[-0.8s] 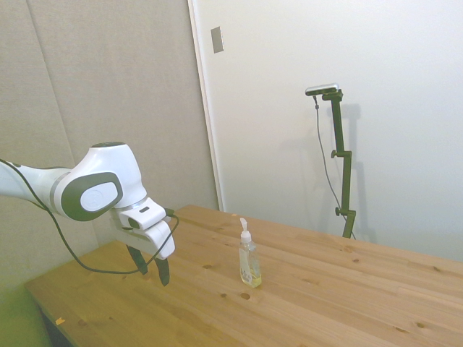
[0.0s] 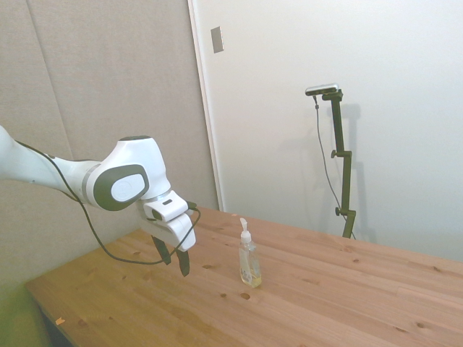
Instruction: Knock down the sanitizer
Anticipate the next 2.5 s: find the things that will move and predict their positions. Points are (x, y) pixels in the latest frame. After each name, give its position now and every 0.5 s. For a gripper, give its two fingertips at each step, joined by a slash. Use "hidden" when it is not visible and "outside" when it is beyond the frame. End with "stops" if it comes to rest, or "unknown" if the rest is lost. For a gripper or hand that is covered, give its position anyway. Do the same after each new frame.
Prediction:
clear sanitizer pump bottle: (249, 259) (249, 259) (250, 258) (262, 259) (277, 261) (277, 261)
gripper: (187, 271)/(170, 259) (207, 265)/(197, 257) (223, 260)/(221, 258) (253, 249)/(253, 249) (272, 247)/(272, 247) (244, 250)/(243, 249)

